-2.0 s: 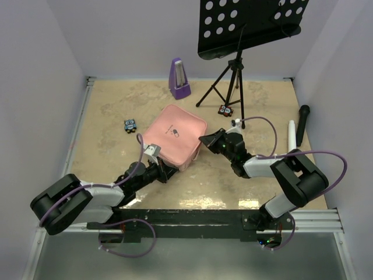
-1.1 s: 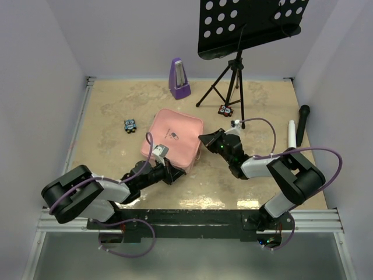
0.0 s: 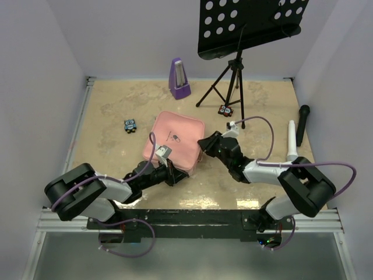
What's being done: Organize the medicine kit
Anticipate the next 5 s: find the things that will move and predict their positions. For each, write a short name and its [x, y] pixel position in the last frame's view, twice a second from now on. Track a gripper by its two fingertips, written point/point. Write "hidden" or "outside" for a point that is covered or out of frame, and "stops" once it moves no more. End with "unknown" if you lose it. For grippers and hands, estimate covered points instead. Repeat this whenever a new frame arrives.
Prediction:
pink medicine kit case: [174, 142] [175, 141] [175, 141] [173, 140] [171, 136] stops
robot's left gripper: [188, 173]/[188, 173] [188, 173]/[188, 173] [188, 174]/[188, 174] [181, 173]/[181, 173] [172, 167]/[172, 167] [167, 164]/[167, 164] stops
robot's right gripper: [198, 142]/[200, 143] [192, 157]/[201, 156] [193, 165]/[199, 163] [193, 147]/[205, 145] [198, 139]/[209, 141] [193, 136]/[202, 137] [193, 123]/[205, 122] [188, 113]/[202, 114] [192, 119]/[197, 119] [201, 133]/[201, 133] [192, 146]/[203, 144]

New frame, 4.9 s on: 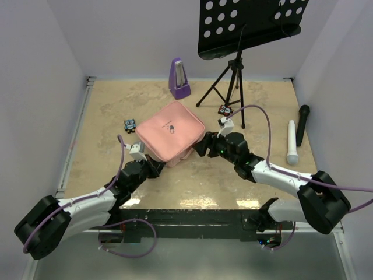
robot's left gripper: [165, 163]/[165, 163] [166, 165]/[166, 165] [166, 165]/[166, 165] [166, 165]/[166, 165] [166, 165]/[166, 165] [165, 165]/[165, 165] [166, 165]/[166, 165] [171, 166]/[171, 166] [175, 169]/[175, 169] [179, 169]/[179, 169] [184, 170]/[184, 170]
robot's right gripper: [193, 145]/[204, 144] [184, 150]/[193, 151] [188, 143]/[197, 144] [192, 143]/[200, 144] [194, 150]/[204, 150] [191, 149]/[202, 149] [191, 150]/[196, 151] [194, 149]/[194, 149] [194, 149]/[194, 149] [194, 148]/[194, 148] [194, 145]/[194, 145]

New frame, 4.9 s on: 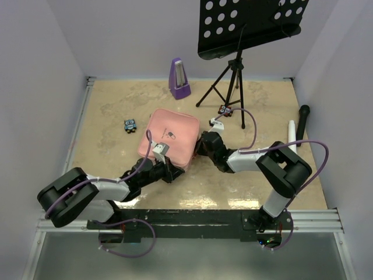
robot's left gripper: [184, 170]/[184, 170] [178, 173]/[179, 174] [162, 177]/[169, 178] [148, 165]/[159, 163] [147, 163]/[159, 159] [151, 159]/[161, 156] [157, 158]/[166, 156] stops
robot's right gripper: [194, 146]/[194, 146] [191, 150]/[193, 151] [188, 157]/[196, 157] [193, 155]/[202, 154] [181, 169]/[191, 163] [169, 173]/[182, 166] [167, 170]/[180, 167] [169, 166]/[180, 164] [173, 165]/[179, 164] [174, 165]/[177, 164] [175, 164]/[175, 164]

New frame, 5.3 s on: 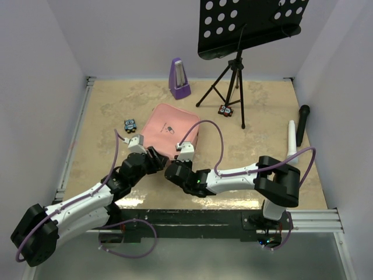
pink medicine kit case: [169, 134] [170, 134] [172, 134] [173, 135] [173, 135] [174, 136] [175, 136] [178, 135] [180, 136] [182, 137] [183, 137]
robot's left gripper: [159, 159]/[167, 157] [161, 159]/[169, 157] [163, 157]/[163, 157] [159, 155]/[159, 155] [146, 157]/[159, 151] [146, 160]/[159, 152] [149, 153]/[156, 149] [151, 150]/[155, 147] [151, 149]/[154, 146] [150, 147]/[152, 146] [149, 144]/[151, 143]
robot's right gripper: [176, 164]/[176, 164] [178, 165]/[178, 165] [182, 165]/[182, 165] [185, 166]/[185, 166] [185, 166]/[185, 166] [186, 166]/[186, 166] [186, 167]/[186, 167] [187, 167]/[187, 167] [188, 167]/[188, 167] stops

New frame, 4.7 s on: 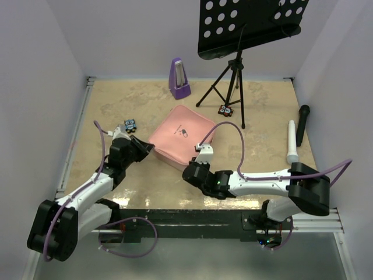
robot's left gripper: [150, 146]/[151, 145] [149, 142]/[151, 141] [149, 141]/[150, 139] [147, 140]/[148, 139] [147, 140]/[148, 139] [136, 140]/[143, 133] [147, 143]/[157, 136] [168, 157]/[178, 149] [171, 154]/[179, 148] [169, 148]/[169, 148] [162, 149]/[162, 149]
robot's right gripper: [190, 170]/[190, 170] [188, 170]/[188, 170] [188, 171]/[188, 171] [191, 168]/[191, 168] [195, 163]/[195, 163] [199, 159]/[199, 159] [200, 159]/[200, 159] [199, 160]/[199, 160] [199, 160]/[199, 160] [195, 162]/[195, 162] [191, 162]/[191, 162]

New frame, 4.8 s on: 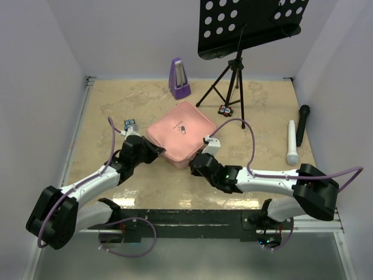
pink medicine kit case: [181, 134] [178, 136] [174, 139] [172, 141] [168, 142] [167, 142] [166, 141] [166, 141] [166, 141] [169, 141] [169, 143]
robot's left gripper: [162, 149]/[162, 149] [159, 151]/[159, 151] [154, 154]/[154, 154] [151, 155]/[151, 155] [146, 157]/[146, 157] [145, 157]/[145, 157] [136, 158]/[144, 154] [130, 155]/[138, 149] [141, 157]/[148, 151] [143, 147]/[149, 142] [144, 126]/[150, 122]
robot's right gripper: [191, 162]/[191, 162] [194, 159]/[194, 159] [194, 159]/[194, 159] [197, 157]/[197, 157] [203, 150]/[203, 150] [204, 147]/[204, 148] [203, 146]/[214, 149] [191, 127]/[205, 128] [187, 127]/[198, 126] [190, 142]/[198, 141] [179, 157]/[187, 155]

